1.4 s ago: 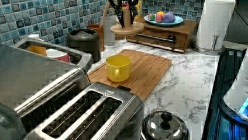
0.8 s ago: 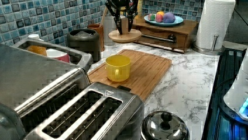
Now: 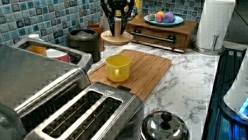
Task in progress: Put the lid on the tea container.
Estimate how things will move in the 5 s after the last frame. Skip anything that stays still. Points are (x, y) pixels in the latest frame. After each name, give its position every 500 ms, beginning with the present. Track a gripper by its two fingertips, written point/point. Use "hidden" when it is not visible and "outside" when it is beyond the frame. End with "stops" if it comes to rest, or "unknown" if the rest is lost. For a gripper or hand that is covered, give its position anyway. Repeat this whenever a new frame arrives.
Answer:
round wooden lid with peg handle: (117, 36) (112, 34) (104, 25) (94, 11) (86, 5) (85, 16) (87, 24) (86, 25) (85, 26) (84, 27) (83, 29)
black robot gripper: (113, 36)/(122, 34) (108, 33)/(117, 32) (101, 25)/(109, 24) (91, 10)/(99, 10) (82, 4)/(90, 3) (81, 16)/(90, 16) (83, 24)/(91, 23) (82, 25)/(90, 24) (81, 26)/(89, 25) (80, 27)/(88, 26) (79, 27)/(90, 27)

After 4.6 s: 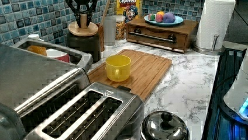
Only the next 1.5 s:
black robot gripper: (79, 27)/(88, 26) (79, 27)/(90, 26) (76, 26)/(92, 25) (74, 25)/(93, 24)

